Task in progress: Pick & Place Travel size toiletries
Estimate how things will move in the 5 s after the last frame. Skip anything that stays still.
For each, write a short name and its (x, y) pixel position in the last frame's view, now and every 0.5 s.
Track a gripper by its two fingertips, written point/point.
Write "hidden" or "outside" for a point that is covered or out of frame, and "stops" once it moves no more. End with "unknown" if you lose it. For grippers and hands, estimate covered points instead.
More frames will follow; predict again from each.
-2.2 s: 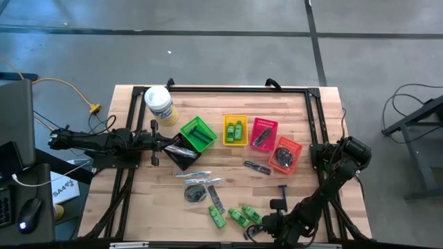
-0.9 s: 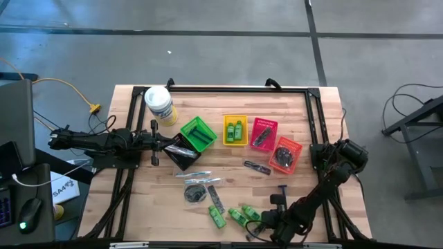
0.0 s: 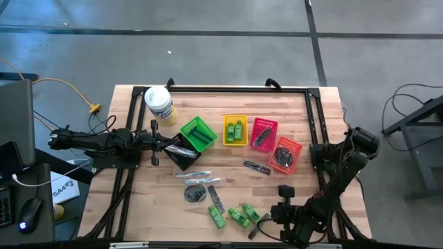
robot's right gripper: (271, 211)/(271, 211) (270, 217)/(270, 217) (262, 238)/(260, 228) (265, 248)/(260, 238) (255, 244)/(249, 234) (258, 239)/(252, 229) (254, 231)/(251, 227) (250, 230)/(250, 230) (254, 234)/(254, 234) (270, 230)/(267, 219) (272, 226)/(270, 215)

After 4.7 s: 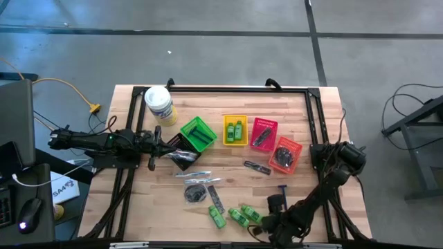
black comb in plastic wrapper: (263, 227) (261, 226) (262, 225) (262, 224) (262, 221) (260, 217) (266, 201) (274, 183) (282, 163) (291, 149) (301, 141)
small green bottle: (251, 212) (248, 207) (247, 204) stops
robot's right gripper: (273, 226)/(270, 213) (271, 222)/(270, 216) (272, 225)/(272, 225) (271, 221)/(271, 221) (271, 219)/(271, 219) (268, 212)/(268, 212) (271, 197)/(271, 197) (280, 178)/(280, 178) (286, 162)/(286, 162) (292, 149)/(292, 149) (298, 141)/(298, 141)

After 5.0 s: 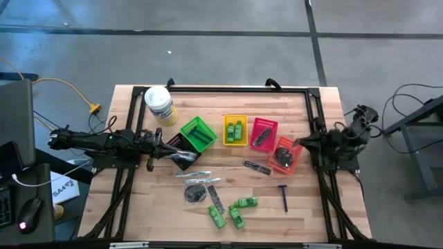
black comb in plastic wrapper: (301, 141) (313, 131) (312, 121) (310, 118) (311, 113) (310, 109) (306, 115) (305, 116) (304, 119) (300, 125) (296, 130)
robot's left gripper: (176, 152)/(176, 152) (176, 150)/(176, 150) (176, 150)/(176, 150) (176, 150)/(176, 150) (176, 150)/(176, 150) (176, 150)/(176, 150) (176, 150)/(176, 150) (176, 150)/(176, 150) (176, 150)/(176, 150) (177, 150)/(177, 150) (187, 156)/(187, 156)
robot's right gripper: (298, 141)/(298, 141) (309, 131)/(309, 131) (309, 117)/(309, 117) (307, 117)/(307, 117) (306, 113)/(306, 113) (307, 111)/(307, 111) (303, 116)/(303, 116) (303, 116)/(303, 116) (301, 118)/(301, 118) (297, 124)/(297, 124) (295, 129)/(295, 129)

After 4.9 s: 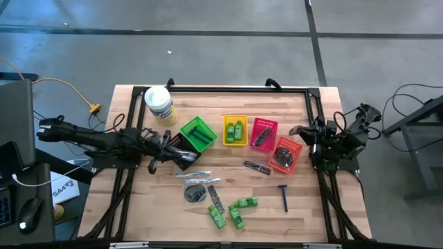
black comb in plastic wrapper: (297, 129) (294, 135) (289, 141) (287, 145) (285, 145) (282, 144) (280, 143) (280, 143) (280, 143) (278, 139) (276, 134)
robot's left gripper: (182, 156)/(182, 156) (216, 158)/(216, 158) (254, 157)/(254, 157) (268, 160)/(268, 160) (271, 156)/(271, 156) (278, 139)/(278, 139) (278, 139)/(278, 139) (277, 140)/(277, 140) (279, 137)/(279, 137) (250, 141)/(250, 141) (192, 149)/(192, 149)
robot's right gripper: (295, 128)/(295, 128) (294, 132)/(294, 132) (289, 138)/(289, 138) (286, 143)/(286, 143) (284, 145)/(284, 145) (276, 141)/(276, 141) (274, 140)/(274, 140) stops

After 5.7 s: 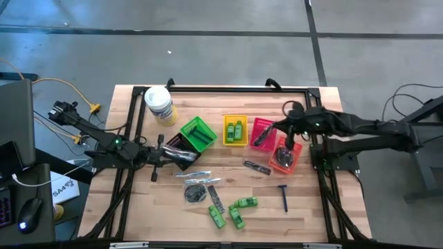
black comb in plastic wrapper: (273, 126) (263, 130) (263, 130) (263, 129) (264, 130) (265, 132) (266, 133) stops
robot's right gripper: (272, 126)/(272, 126) (264, 130)/(264, 130) (267, 126)/(267, 126) (264, 119)/(264, 119) (258, 124)/(258, 124) (267, 131)/(267, 131) (267, 131)/(267, 131) (270, 134)/(270, 134) (265, 134)/(269, 132) (267, 122)/(267, 117) (268, 138)/(268, 137)

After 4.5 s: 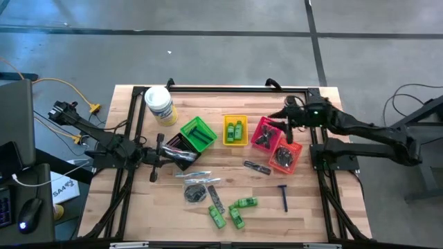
robot's left gripper: (180, 160)/(180, 160) (180, 153)/(180, 153) (165, 136)/(165, 136) (169, 144)/(169, 144) (173, 148)/(173, 148) (173, 148)/(173, 148) (174, 150)/(174, 150) (175, 152)/(175, 152) stops
robot's right gripper: (267, 122)/(267, 117) (268, 138)/(268, 137) (282, 136)/(282, 136) (280, 138)/(280, 138) (278, 139)/(278, 139) stops

